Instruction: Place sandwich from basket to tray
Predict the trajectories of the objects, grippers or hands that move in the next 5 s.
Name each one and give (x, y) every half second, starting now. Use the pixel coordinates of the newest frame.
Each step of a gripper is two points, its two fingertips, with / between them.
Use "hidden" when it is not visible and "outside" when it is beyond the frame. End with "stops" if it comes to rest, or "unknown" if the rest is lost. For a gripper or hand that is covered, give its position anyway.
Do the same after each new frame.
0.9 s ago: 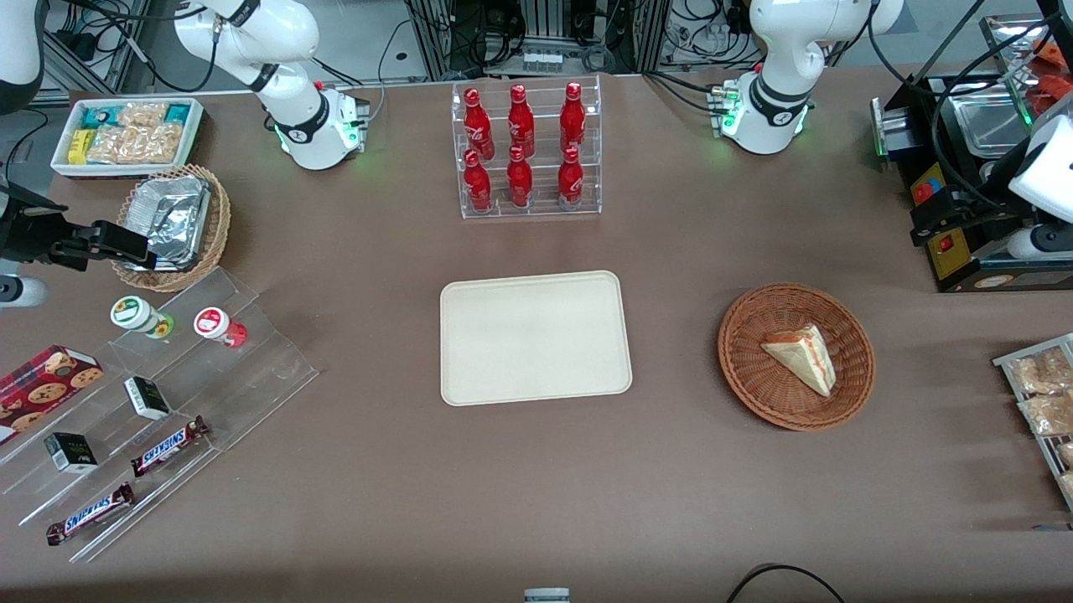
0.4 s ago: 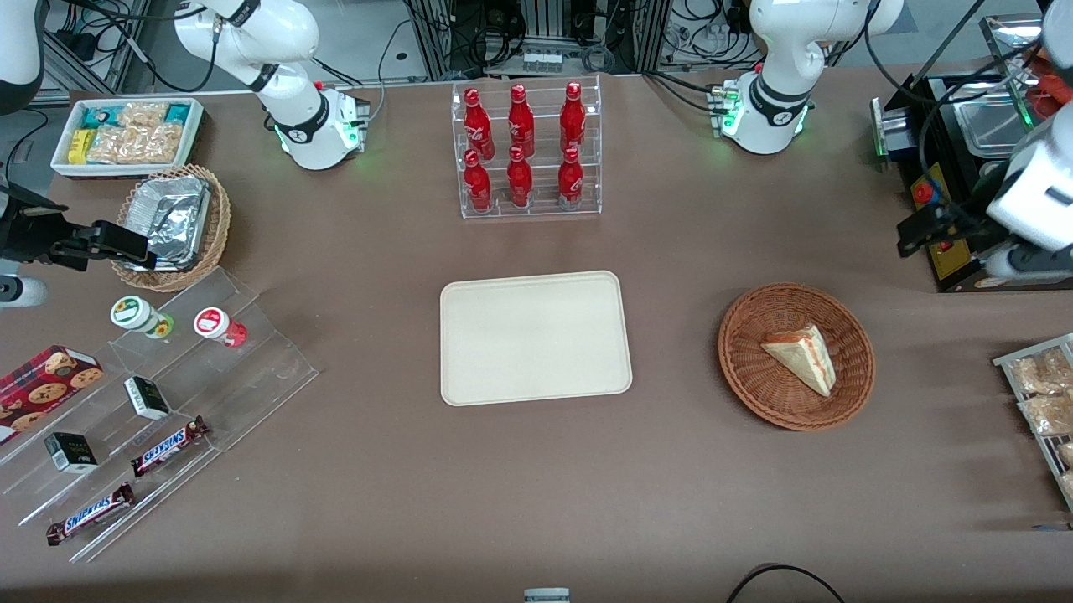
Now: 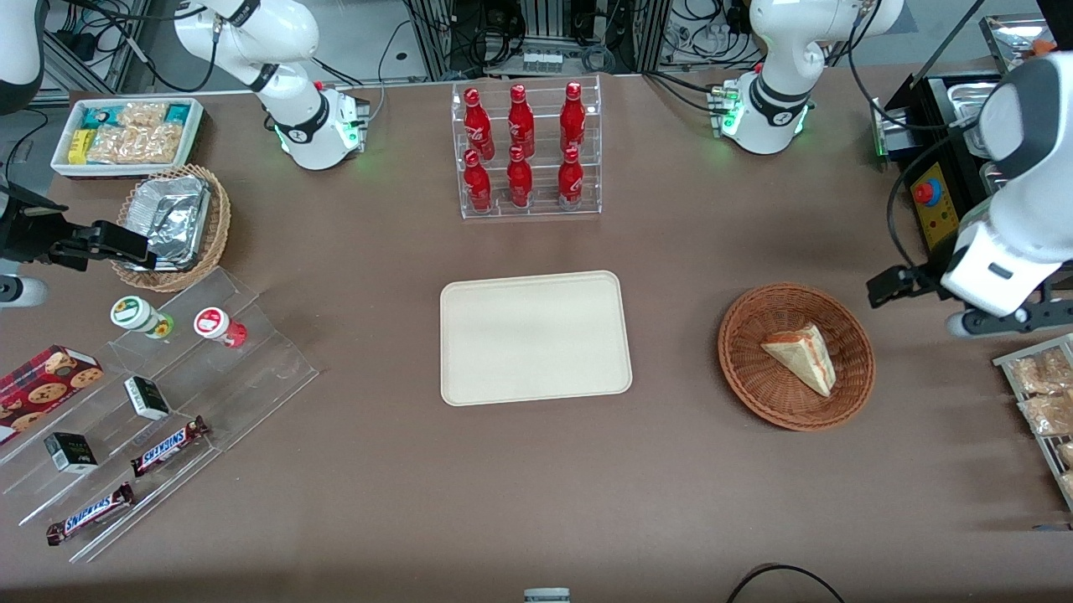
triangular sandwich: (805, 357) (805, 357) (805, 357) (805, 357) (805, 357) (805, 357) (806, 358) (807, 361) (799, 360) (722, 350) (625, 340)
gripper: (874, 302)/(936, 294) (846, 338)/(894, 316) (823, 344)/(861, 316) (815, 352)/(849, 324) (797, 359)/(829, 330) (791, 352)/(823, 324) (790, 351)/(816, 327) (800, 349)/(809, 340) (808, 343)/(814, 339) (709, 321)/(717, 317) (613, 305)/(621, 302)

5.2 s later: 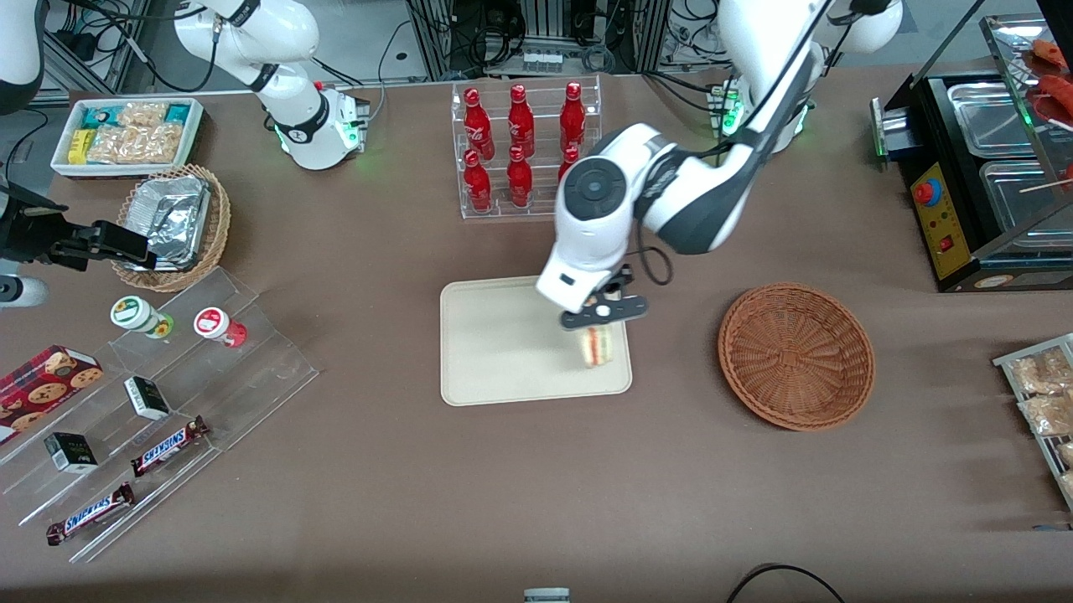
triangular sandwich: (593, 337) (555, 337) (542, 335) (539, 327) (538, 320) stops
gripper: (585, 301)/(593, 300) (552, 305)/(559, 305) (540, 308)/(547, 308) (539, 301)/(546, 301) (535, 296)/(548, 296) (518, 294)/(561, 294) (555, 287)/(609, 278) (689, 276)/(752, 263) (820, 266)/(889, 255) (891, 243)/(962, 235) (900, 236)/(971, 227)

